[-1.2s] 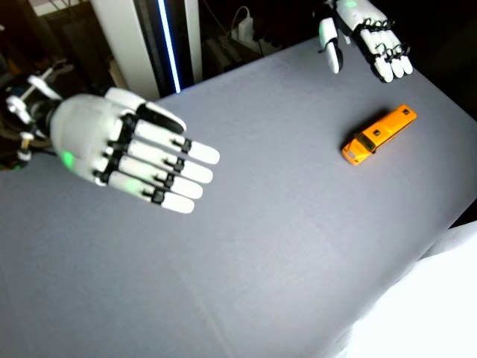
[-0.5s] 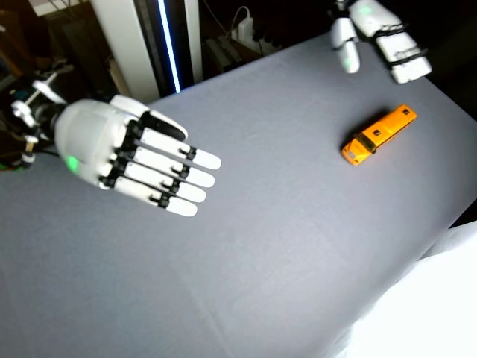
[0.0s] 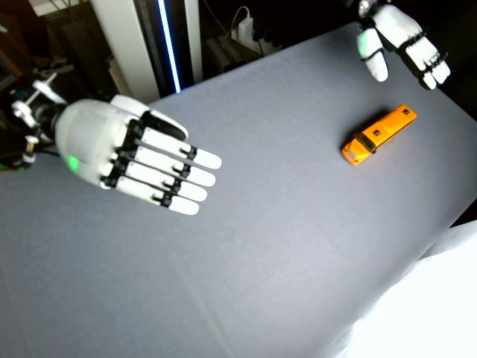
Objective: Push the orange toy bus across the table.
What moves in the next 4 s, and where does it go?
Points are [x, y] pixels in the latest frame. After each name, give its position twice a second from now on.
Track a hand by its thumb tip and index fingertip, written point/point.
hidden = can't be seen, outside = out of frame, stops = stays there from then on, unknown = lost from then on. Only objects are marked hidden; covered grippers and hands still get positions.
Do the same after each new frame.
orange toy bus: [379, 134] [379, 134] [379, 134] [379, 135] [362, 148] [330, 171] [296, 195] [265, 217] [241, 235]
left robot hand: [186, 136]/[219, 163] [186, 136]/[219, 163] [186, 136]/[219, 163] [187, 136]/[220, 163] [187, 136]/[220, 163] [185, 136]/[218, 164] [182, 136]/[214, 162] [179, 131]/[213, 153] [178, 128]/[213, 147]
right robot hand: [382, 79]/[431, 87] [382, 87]/[426, 97] [380, 94]/[419, 105] [371, 100]/[412, 109] [353, 109]/[397, 122] [343, 99]/[391, 115] [335, 70]/[393, 84] [325, 47]/[391, 55] [326, 41]/[392, 46]

